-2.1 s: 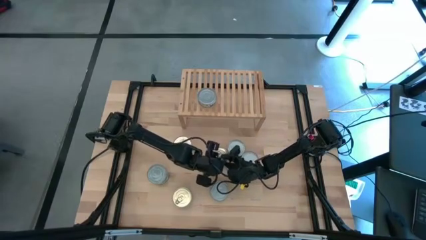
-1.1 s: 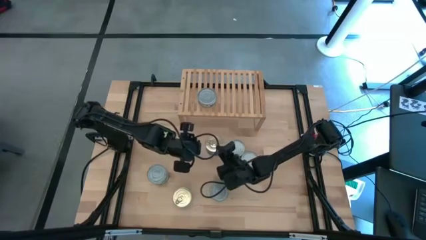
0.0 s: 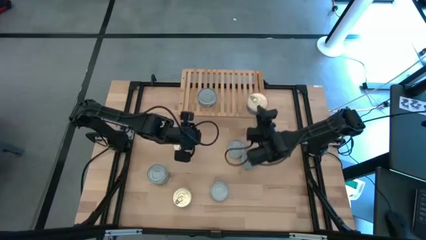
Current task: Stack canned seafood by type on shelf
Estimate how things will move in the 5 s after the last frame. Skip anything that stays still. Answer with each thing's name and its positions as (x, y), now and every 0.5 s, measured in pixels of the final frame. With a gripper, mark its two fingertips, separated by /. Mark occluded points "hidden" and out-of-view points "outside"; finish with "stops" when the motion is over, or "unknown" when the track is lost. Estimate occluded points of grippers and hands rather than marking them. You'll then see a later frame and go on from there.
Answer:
gold pull-tab can: (257, 104) (264, 95) (245, 99) stops
robot's left gripper: (199, 133)/(198, 140) (199, 129)/(199, 137) (200, 127)/(200, 134) (200, 127)/(200, 134) (200, 127)/(200, 134) (200, 127)/(200, 134) (200, 127)/(200, 134) (197, 127)/(197, 135) (203, 133)/(203, 141) (207, 147)/(205, 155) (193, 152)/(194, 159)
robot's right gripper: (257, 113)/(258, 107) (264, 103)/(265, 97) (248, 107)/(248, 99) (247, 107)/(247, 100) (246, 111)/(245, 101) (244, 111)/(243, 99) (245, 109)/(245, 98) (249, 108)/(249, 96) (254, 122)/(255, 109) (255, 140)/(255, 127) (246, 156)/(245, 142)

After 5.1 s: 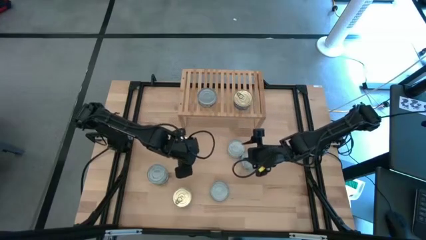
robot's left gripper: (190, 152)/(192, 159) (184, 151)/(185, 158) (185, 149)/(187, 156) (186, 150)/(187, 156) (186, 149)/(187, 156) (184, 150)/(185, 154) stops
robot's right gripper: (244, 158)/(243, 144) (225, 164)/(223, 152) (203, 161)/(202, 150) (195, 157)/(194, 147) stops

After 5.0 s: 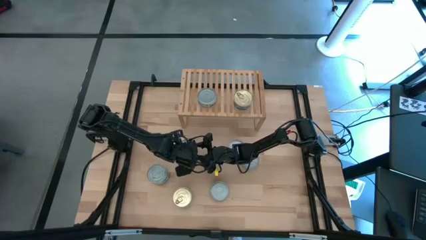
gold pull-tab can: (186, 147) (186, 147) (187, 147) (188, 147) hidden hidden (191, 147) (194, 143) (214, 124) (240, 104) (260, 87)
robot's left gripper: (187, 152)/(187, 152) (187, 152)/(187, 152) (189, 152)/(189, 152) (192, 153)/(192, 153) (193, 153)/(193, 153) (191, 153)/(192, 157) (175, 147)/(176, 152) (174, 142)/(175, 147) (175, 141)/(176, 146) (183, 142)/(184, 148) (186, 142)/(187, 148)
robot's right gripper: (195, 155)/(193, 145) (195, 155)/(192, 145) (194, 153)/(192, 144) (194, 153)/(192, 145) (194, 150)/(193, 144) (194, 150)/(193, 144) (195, 149)/(193, 143) (197, 145)/(196, 138) (214, 128)/(214, 121) (243, 110)/(244, 102) (262, 93)/(264, 84)

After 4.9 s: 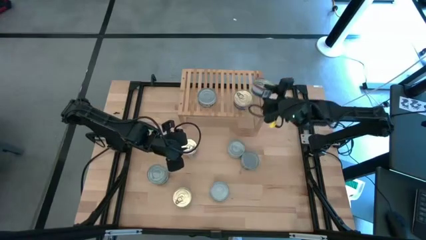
gold pull-tab can: (262, 88) (253, 87) (243, 92) (243, 91) (243, 91) (244, 91) (244, 92) (245, 94) stops
robot's right gripper: (262, 94)/(265, 85) (253, 93)/(255, 84) (244, 96)/(244, 88) (245, 98)/(245, 88) (245, 98)/(245, 88) (249, 100)/(248, 87) (250, 99)/(249, 86) (253, 103)/(252, 89) (256, 104)/(255, 90) (265, 98)/(266, 84) (269, 113)/(271, 98)

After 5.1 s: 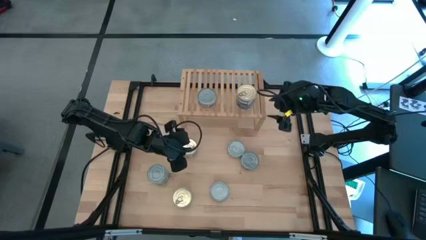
robot's left gripper: (190, 143)/(191, 148) (200, 151)/(201, 156) (212, 177)/(211, 183) (215, 198)/(214, 204) (216, 203)/(213, 208) (216, 199)/(214, 204) (215, 197)/(213, 202) (214, 196)/(212, 201) (215, 196)/(215, 198) (217, 197)/(216, 197) (219, 195)/(219, 195)
robot's right gripper: (268, 116)/(269, 101) (260, 138)/(259, 123) (256, 163)/(252, 148) (244, 185)/(239, 170) (238, 191)/(234, 177) (238, 192)/(234, 179) stops

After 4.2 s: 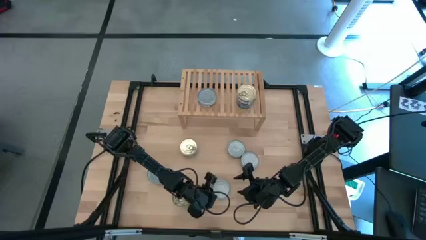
silver-gray can: (221, 189) (221, 186) (222, 183) (222, 180) (226, 179) (227, 178) (228, 179) (229, 180) (228, 180) (225, 182) (219, 178)
robot's left gripper: (215, 197)/(215, 197) (218, 196)/(218, 196) (221, 193)/(221, 193) (223, 189)/(223, 189) (228, 187)/(228, 187) (229, 185)/(229, 185) (231, 186)/(231, 186) (231, 185)/(231, 185) (230, 183)/(230, 188) (214, 177)/(214, 182) (199, 178)/(199, 181)
robot's right gripper: (238, 191)/(234, 179) (239, 194)/(234, 182) (235, 192)/(232, 181) (234, 189)/(231, 178) (233, 188)/(230, 177) (235, 189)/(231, 178) (233, 182)/(231, 173) (233, 180)/(232, 176) (233, 181)/(232, 176) (230, 182)/(229, 178) (222, 180)/(220, 175)

